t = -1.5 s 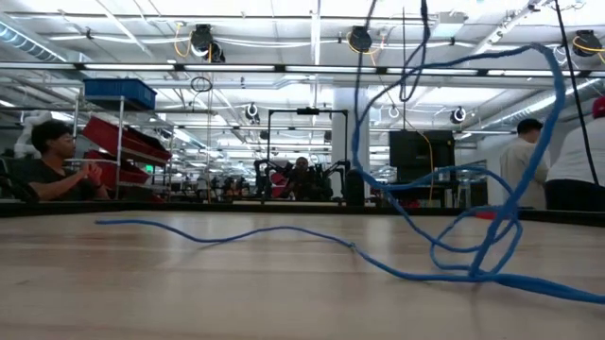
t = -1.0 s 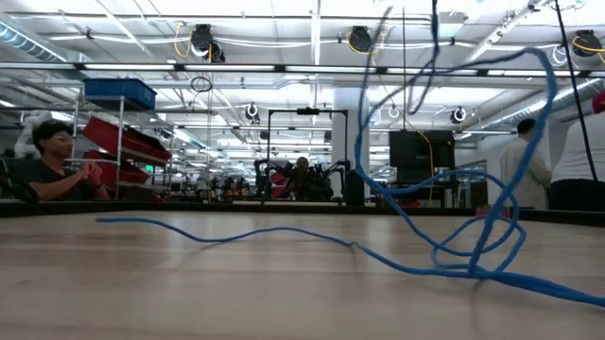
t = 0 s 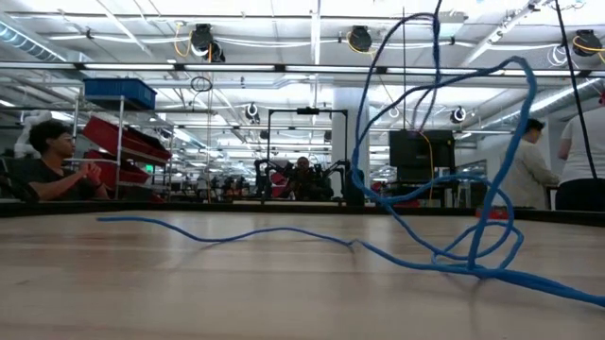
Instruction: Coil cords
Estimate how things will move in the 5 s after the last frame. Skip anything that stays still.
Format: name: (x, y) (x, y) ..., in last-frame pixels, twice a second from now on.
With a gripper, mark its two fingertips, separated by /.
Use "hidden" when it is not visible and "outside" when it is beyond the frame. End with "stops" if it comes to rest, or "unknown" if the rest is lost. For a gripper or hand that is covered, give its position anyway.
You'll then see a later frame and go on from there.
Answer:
blue cord: (446, 199) (429, 198) (412, 197) (404, 195) (409, 192) (414, 190) (423, 189) (431, 187) (439, 182) (447, 182) (449, 182)

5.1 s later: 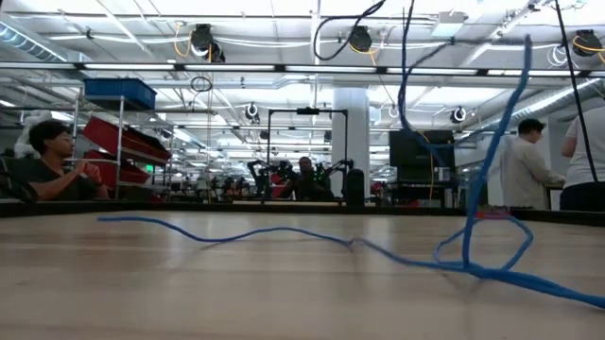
blue cord: (449, 182) (418, 190) (388, 195) (362, 193) (337, 198) (347, 198) (371, 198) (373, 197) (368, 199) (362, 205) (352, 207)

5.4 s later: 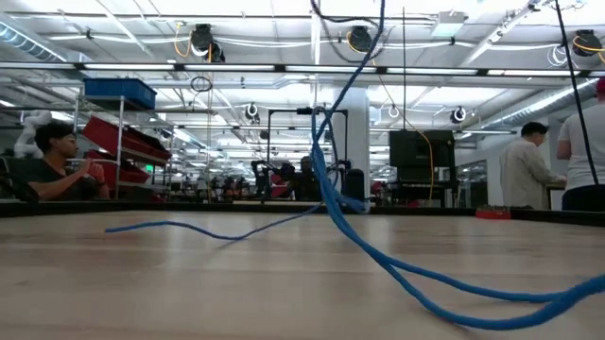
blue cord: (361, 206) (340, 198) (340, 192) (337, 195) (336, 196) (337, 198) (351, 200) (372, 200) (383, 199) (375, 198) (362, 197)

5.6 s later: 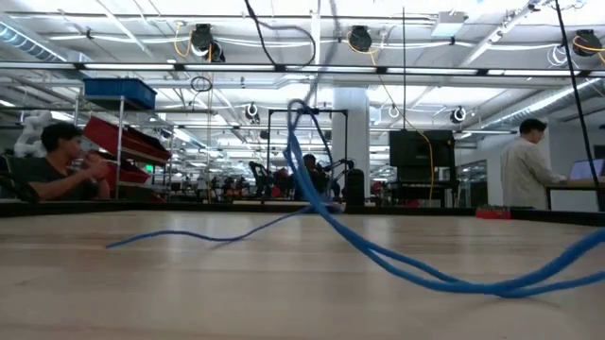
blue cord: (347, 195) (348, 199) (349, 202) (363, 201) (375, 205) (372, 210) (367, 209) (366, 208) (368, 209) (364, 207) (356, 205)

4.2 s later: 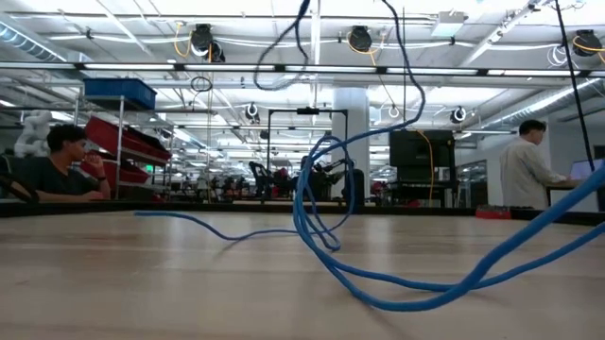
blue cord: (369, 209) (361, 206) (352, 204) (344, 201) (341, 198) (341, 193) (341, 191) (342, 191) (342, 191) (328, 197) (310, 205)

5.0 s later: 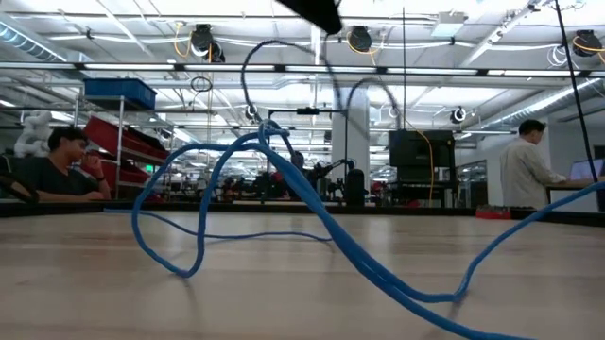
blue cord: (310, 205) (304, 207) (298, 208) (293, 209) (295, 212) (300, 214) (305, 216) (290, 212) (277, 222) (281, 217) (285, 217)
left gripper: (333, 33)/(339, 29) (274, 63)/(281, 60) (245, 79)/(253, 77) (236, 87)/(243, 85) outside outside outside outside outside outside outside

